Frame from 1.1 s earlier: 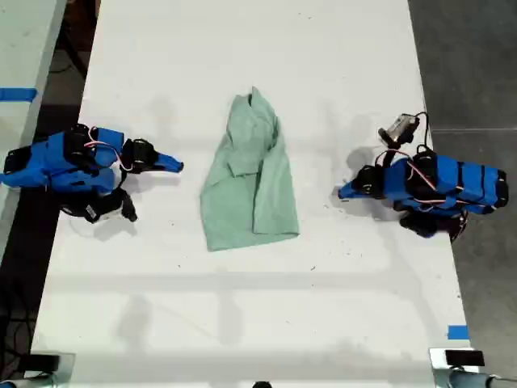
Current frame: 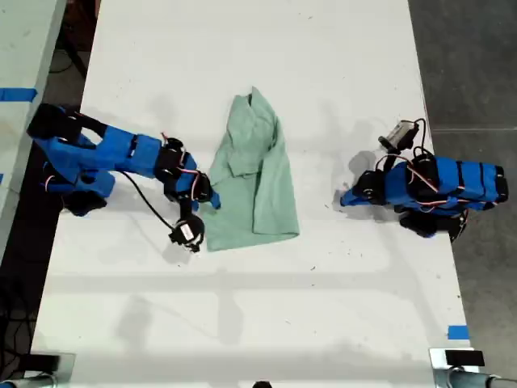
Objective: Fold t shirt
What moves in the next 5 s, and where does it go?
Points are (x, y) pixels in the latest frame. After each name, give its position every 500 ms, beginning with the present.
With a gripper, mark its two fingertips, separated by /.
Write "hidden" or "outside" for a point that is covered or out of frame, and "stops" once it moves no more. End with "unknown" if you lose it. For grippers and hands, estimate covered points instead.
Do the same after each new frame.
green t-shirt: (250, 179) (249, 178) (245, 177) (249, 172) (254, 169) stops
robot's left gripper: (203, 209)/(215, 208) (202, 214)/(214, 213) (204, 212)/(205, 212) (226, 183)/(226, 183) (267, 185)/(274, 185) (244, 168)/(244, 168) (185, 170)/(185, 170) (179, 174)/(179, 173) stops
robot's right gripper: (342, 201)/(342, 201) (342, 201)/(342, 201) (342, 201)/(342, 201) (342, 201)/(342, 201) (342, 201)/(342, 201) (342, 201)/(342, 201) (342, 201)/(342, 201) (342, 201)/(342, 201) (342, 201)/(342, 201) (342, 206)/(342, 206) (345, 212)/(345, 212)

